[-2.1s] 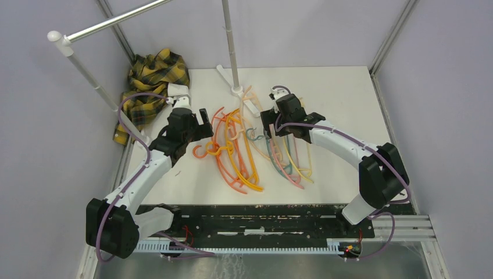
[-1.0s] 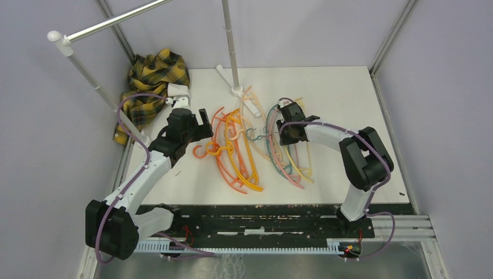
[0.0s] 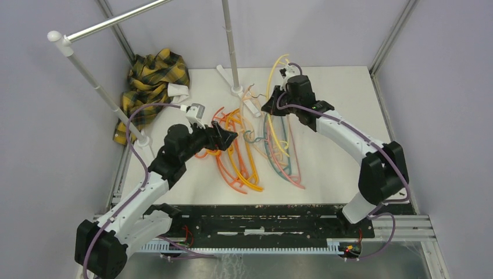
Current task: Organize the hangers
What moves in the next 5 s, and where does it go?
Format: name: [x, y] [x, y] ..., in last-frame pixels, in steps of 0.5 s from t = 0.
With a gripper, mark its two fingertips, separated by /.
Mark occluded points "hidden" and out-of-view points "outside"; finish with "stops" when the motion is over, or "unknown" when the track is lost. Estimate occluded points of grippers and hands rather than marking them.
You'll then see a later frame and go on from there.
pale yellow hanger: [279, 106] [250, 104] [246, 105] [240, 105] [205, 104] [190, 71] [179, 42] [184, 33] [204, 26] [214, 25] [210, 30]
robot's left gripper: [221, 130]/[237, 133] [241, 136]/[257, 142] [236, 134]/[254, 137] [241, 137]/[243, 137] [207, 130]/[209, 130] [190, 104]/[192, 103] [188, 69]/[190, 68] [191, 59]/[193, 59] [210, 54]/[212, 54] [211, 64]/[232, 63] [210, 81]/[234, 83]
robot's right gripper: [264, 108]/[264, 108] [235, 101]/[235, 101] [233, 102]/[233, 102] [229, 106]/[232, 109] [255, 121]/[271, 120] [267, 134]/[284, 133] [269, 131]/[285, 131] [275, 128]/[290, 129] [275, 128]/[291, 130] [275, 129]/[290, 131] [276, 134]/[291, 136]

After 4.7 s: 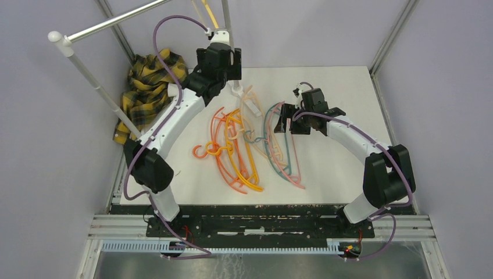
pink hanger: [285, 147] [283, 147] [281, 146] [279, 145] [276, 138] [273, 127] [270, 126] [271, 134] [269, 131] [265, 120] [262, 110]
teal hanger: [274, 141] [273, 141] [271, 140] [270, 139] [269, 133] [266, 125] [262, 125] [261, 135] stops
peach hanger: [267, 135] [263, 132] [260, 129] [259, 128] [259, 128] [260, 127] [261, 127] stops
robot's left gripper: [211, 68]/[234, 67] [210, 95]/[233, 98] [209, 115]/[230, 119] [209, 125]/[229, 129] [208, 130]/[228, 134] [214, 130]/[233, 136] [223, 134]/[239, 141] [223, 134]/[239, 141] [223, 134]/[239, 141] [231, 134]/[246, 143] [251, 140]/[266, 149]
robot's right gripper: [275, 130]/[291, 132] [273, 140]/[287, 141] [266, 139]/[276, 139] [264, 128]/[274, 129] [263, 128]/[266, 128] [265, 114]/[266, 114] [255, 114]/[256, 114] [250, 123]/[253, 125] [253, 119]/[253, 120] [255, 98]/[255, 98] [257, 91]/[257, 91]

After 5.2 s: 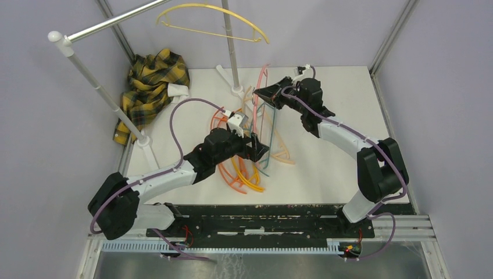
pale yellow hanger: [213, 22] [213, 24] [214, 24] [217, 24] [217, 25] stops
pink hanger: [260, 111] [253, 108] [214, 100] [171, 80] [174, 54] [175, 39] [185, 36] [194, 36] [201, 35] [194, 39] [194, 39]
robot's left gripper: [252, 139]/[268, 147] [256, 143]/[256, 144] [218, 135]/[218, 135] [183, 117]/[183, 117] [186, 84]/[186, 84] [185, 64]/[185, 64] [190, 64]/[191, 63] [197, 60]/[200, 59] [195, 59]/[218, 55] [193, 61]/[218, 60] [202, 79]/[225, 81]
robot's right gripper: [255, 92]/[255, 92] [256, 94]/[256, 95] [271, 113]/[289, 119] [278, 121]/[298, 125] [283, 116]/[302, 120] [285, 116]/[304, 120] [288, 114]/[307, 119] [289, 113]/[308, 119] [289, 112]/[308, 118] [285, 114]/[303, 120] [282, 116]/[299, 121]

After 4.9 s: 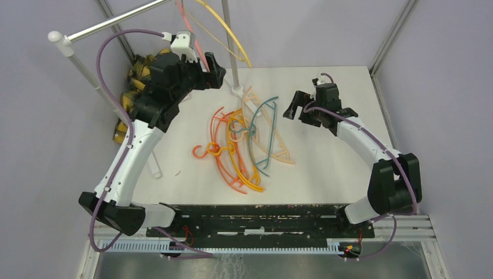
pale yellow hanger: [220, 27] [215, 30] [211, 32] [207, 32] stops
pink hanger: [194, 38] [194, 42] [195, 44] [194, 44] [194, 44] [190, 44] stops
teal hanger: [260, 135] [260, 135] [261, 135] [263, 133] [260, 122] [246, 115] [229, 116] [221, 115] [199, 117] [180, 114] [152, 82]
robot's left gripper: [201, 69]/[224, 70] [199, 115]/[219, 118] [207, 133]/[224, 134] [208, 137]/[224, 138] [211, 139]/[227, 141] [219, 136]/[234, 138] [224, 142]/[238, 144] [231, 148]/[232, 148] [210, 148]/[211, 147] [193, 148]/[194, 148] [168, 114]/[169, 113]
robot's right gripper: [284, 115]/[302, 120] [259, 122]/[274, 124] [251, 118]/[260, 120] [252, 118]/[254, 119] [253, 114]/[253, 114] [240, 93]/[240, 93] [220, 95]/[220, 95] [221, 92]/[221, 94] [236, 111]/[245, 124] [258, 125]/[276, 127] [265, 124]/[284, 124]

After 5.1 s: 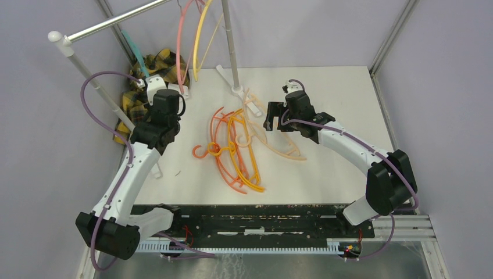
pale yellow hanger: [205, 32] [203, 32] [206, 32] [207, 32] [212, 32] [215, 31] [215, 27] stops
pink hanger: [187, 43] [186, 44] [190, 43] [190, 43] [193, 42] [193, 40] [193, 38] [193, 37] [195, 34] [194, 35] [198, 35]
teal hanger: [144, 71] [141, 42] [157, 36] [169, 36] [174, 40] [175, 46] [176, 44] [174, 40] [177, 35] stops
peach hanger: [270, 131] [270, 131] [270, 131] [270, 131] [270, 131] [270, 131] [270, 131] [270, 132] [265, 119] [241, 114] [215, 107]
robot's left gripper: [162, 113]/[163, 112] [156, 90]/[157, 90] [165, 76]/[166, 76] [180, 73]/[181, 73] [175, 82]/[199, 81] [188, 119]/[209, 121] [195, 135]/[214, 136] [196, 136]/[214, 137] [207, 138]/[223, 140] [217, 142]/[229, 145] [216, 142]/[228, 144]
robot's right gripper: [265, 125]/[285, 124] [265, 126]/[285, 126] [266, 126]/[285, 126] [266, 128]/[286, 127] [266, 128]/[285, 127] [262, 128]/[278, 125] [253, 134]/[265, 131] [255, 136]/[261, 134] [255, 123]/[262, 123] [228, 113]/[234, 116] [203, 105]/[207, 109]

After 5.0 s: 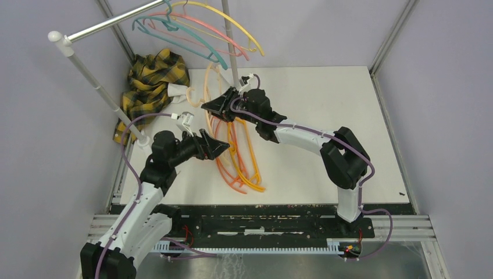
pale yellow hanger: [216, 25] [216, 26] [218, 29] [218, 32] [213, 33] [211, 33] [212, 33] [213, 32] [220, 31] [223, 31] [226, 32]
pink hanger: [197, 35] [204, 37] [201, 39] [204, 43] [197, 44] [193, 41] [196, 47] [192, 43] [214, 34] [219, 34] [220, 38]
teal hanger: [180, 37] [178, 42] [177, 44] [177, 44] [179, 44] [176, 42] [179, 46] [183, 41] [212, 31] [215, 31] [216, 31]
peach hanger: [216, 107] [212, 102] [195, 113] [154, 83] [133, 55] [135, 48] [141, 40] [166, 37] [193, 36] [196, 37] [192, 42]
robot's left gripper: [216, 142]/[228, 144] [218, 143]/[220, 143] [201, 150]/[204, 149] [164, 128]/[168, 126] [151, 101]/[155, 99] [152, 99]/[156, 97] [155, 84]/[159, 83] [173, 80]/[177, 79] [197, 67]/[201, 66] [202, 67]/[212, 66] [187, 65]/[213, 62]
robot's right gripper: [203, 106]/[207, 110] [199, 100]/[201, 104] [214, 114]/[219, 124] [232, 132]/[248, 134] [241, 139]/[258, 138] [244, 139]/[260, 139] [243, 138]/[259, 139] [246, 134]/[262, 135] [250, 130]/[266, 133] [253, 131]/[269, 133] [254, 132]/[270, 134]

